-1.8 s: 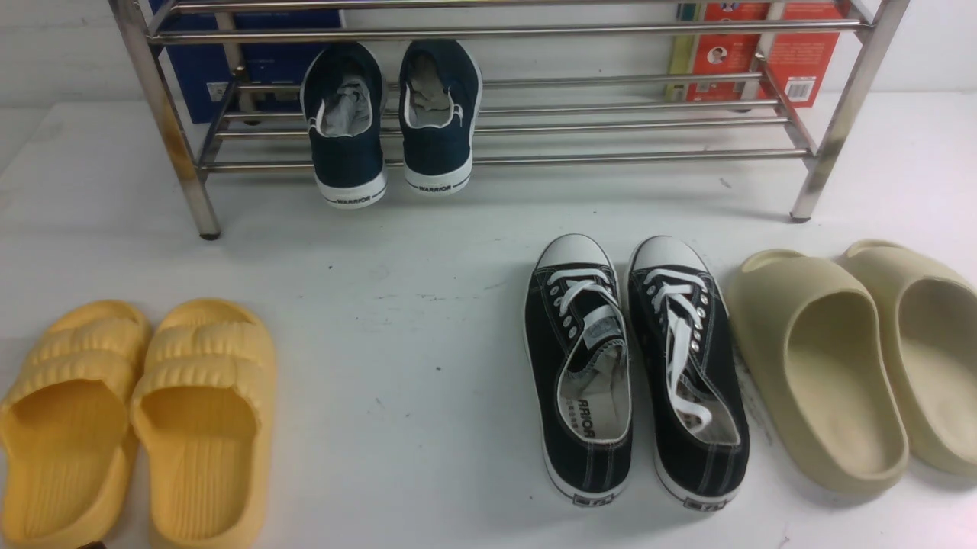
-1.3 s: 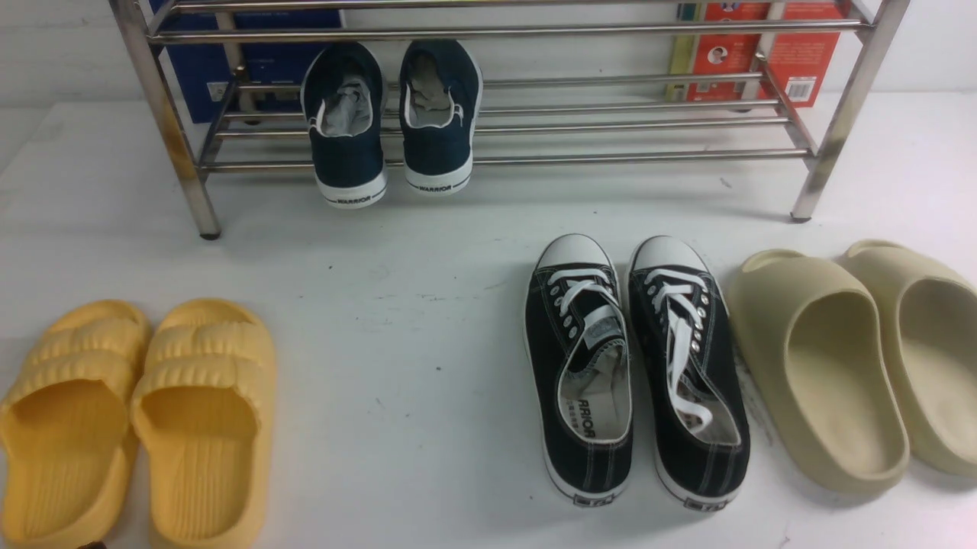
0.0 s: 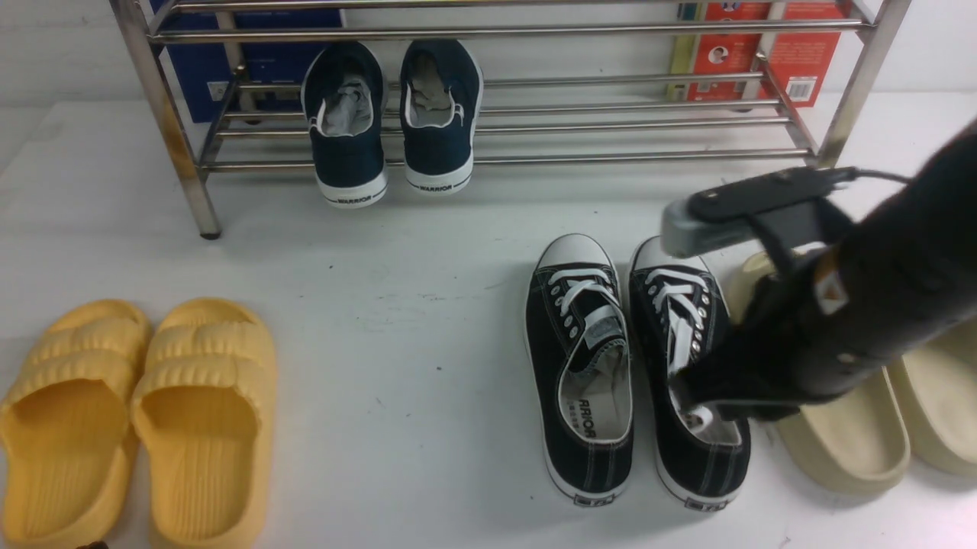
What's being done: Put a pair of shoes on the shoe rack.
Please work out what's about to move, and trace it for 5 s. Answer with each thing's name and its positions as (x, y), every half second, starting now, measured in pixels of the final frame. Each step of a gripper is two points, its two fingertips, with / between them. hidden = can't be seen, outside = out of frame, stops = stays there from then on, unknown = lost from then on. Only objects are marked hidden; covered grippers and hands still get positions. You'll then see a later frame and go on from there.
black canvas sneaker: (580, 371) (580, 371) (580, 371) (580, 371) (580, 371) (555, 327) (579, 230) (560, 145) (536, 108) (550, 105) (545, 117)
robot's right gripper: (724, 402)/(743, 395) (581, 405)/(636, 389) (592, 417)/(644, 399) (587, 395)/(640, 382) (588, 415)/(631, 406) (612, 388)/(613, 387) (624, 261)/(626, 261) (592, 177)/(594, 178) (574, 134)/(575, 135) (582, 123)/(588, 124) (563, 103)/(591, 111)

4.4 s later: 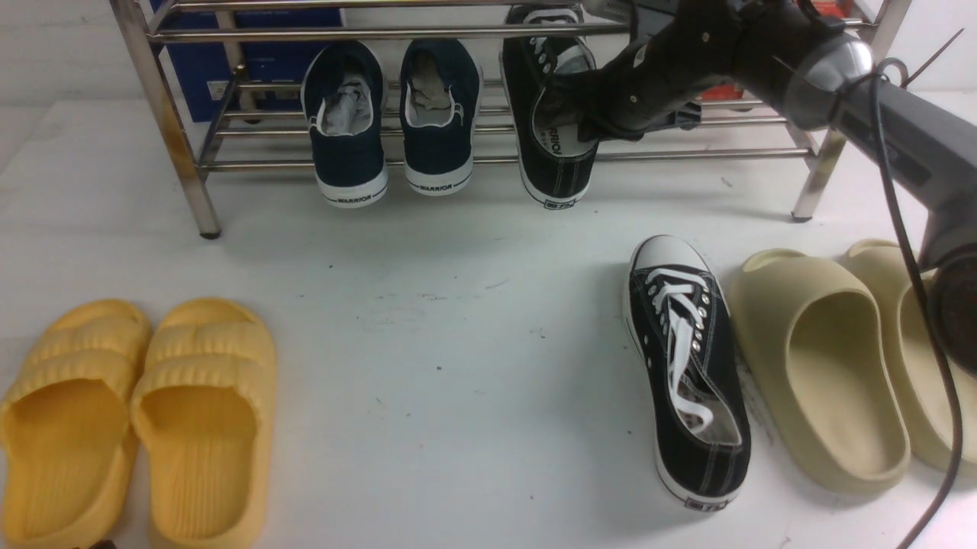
black canvas sneaker: (687, 372) (687, 372) (687, 372) (687, 372) (687, 372) (687, 372) (687, 372) (688, 372) (691, 372) (693, 299) (668, 184)
robot's right gripper: (584, 128)/(588, 129) (563, 103)/(589, 111) (601, 138)/(619, 137) (574, 212)/(574, 212) (561, 190)/(561, 190) (610, 174)/(612, 173) (723, 374)/(737, 371) (640, 419)/(697, 404) (665, 446)/(680, 442) (681, 360)/(697, 356) (643, 220)/(656, 217)

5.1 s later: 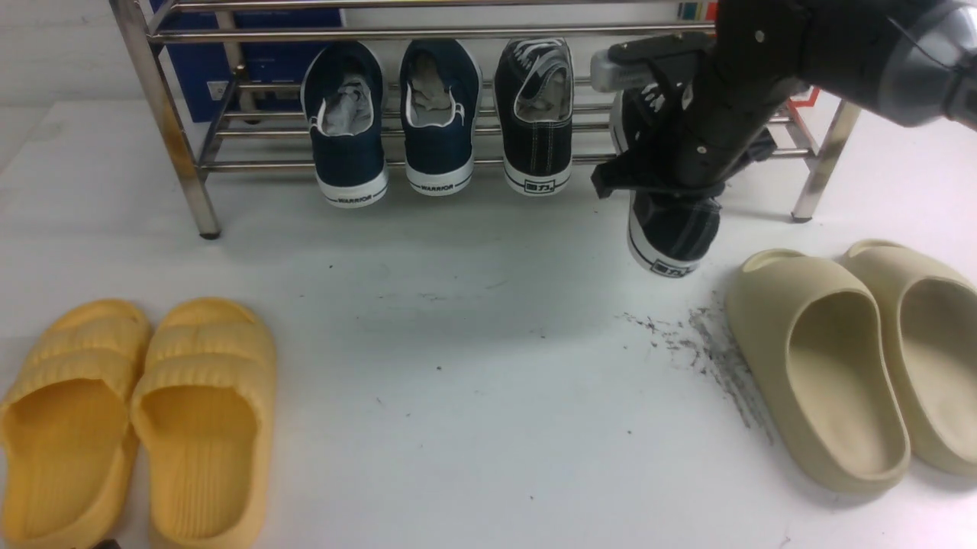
black canvas sneaker: (664, 168) (658, 146) (652, 124) (642, 107) (630, 110) (636, 115) (641, 119) (641, 119) (641, 119) (637, 110) (637, 111)
robot's right gripper: (642, 211)/(655, 207) (608, 162)/(619, 159) (619, 151)/(630, 147) (613, 132)/(623, 126) (607, 139)/(616, 132) (613, 134)/(623, 127) (618, 113)/(650, 91) (659, 92)/(674, 88) (652, 243)/(653, 243) (654, 190)/(656, 190) (682, 221)/(686, 221)

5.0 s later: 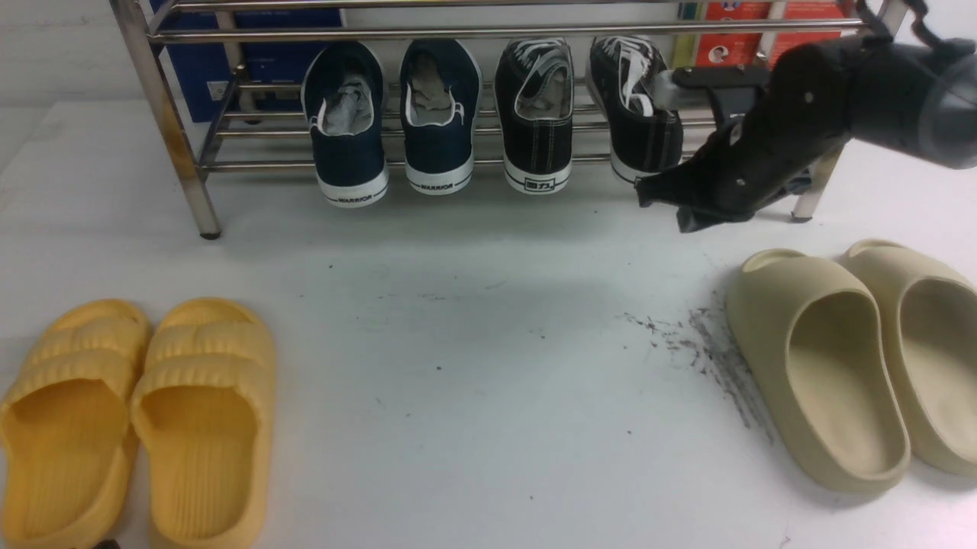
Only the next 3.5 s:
robot's right gripper: (682, 221)/(686, 221) (851, 203)/(855, 202) outside outside outside stops

